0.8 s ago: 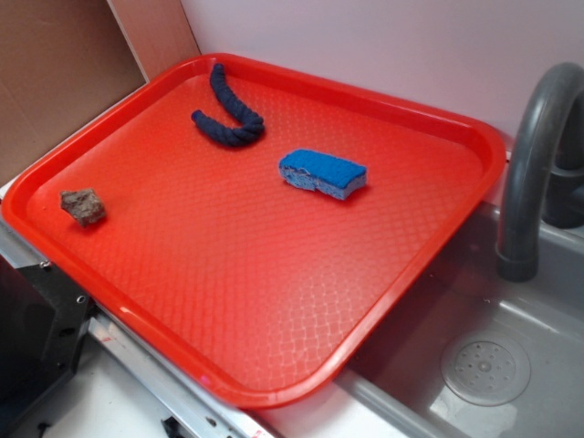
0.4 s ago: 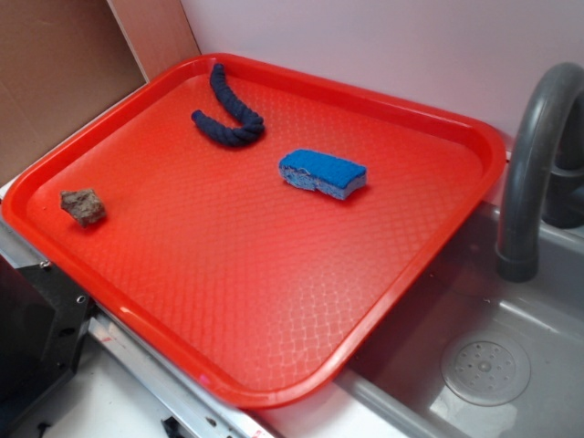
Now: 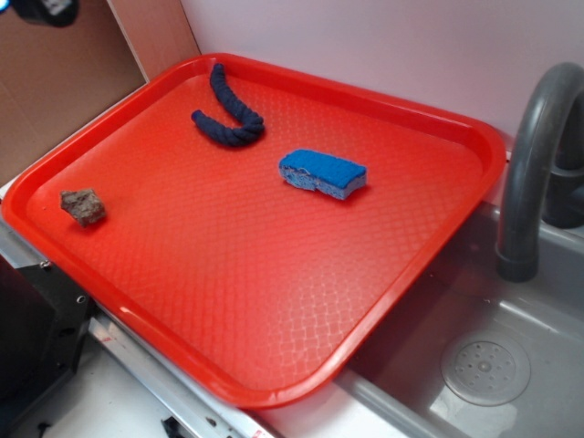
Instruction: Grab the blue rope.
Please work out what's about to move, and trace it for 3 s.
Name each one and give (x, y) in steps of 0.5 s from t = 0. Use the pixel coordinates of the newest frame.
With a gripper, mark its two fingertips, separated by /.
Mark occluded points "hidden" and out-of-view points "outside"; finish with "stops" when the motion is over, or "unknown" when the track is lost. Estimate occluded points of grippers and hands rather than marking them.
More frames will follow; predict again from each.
dark blue rope: (231, 115) (231, 115) (231, 115) (231, 115) (231, 115) (226, 118) (201, 132)
robot's right gripper: outside/(63, 8) (117, 37)/(178, 44) (183, 68)/(246, 72) (197, 83)/(256, 83) (200, 79)/(257, 77) (218, 99)/(270, 98) (225, 109)/(251, 109)

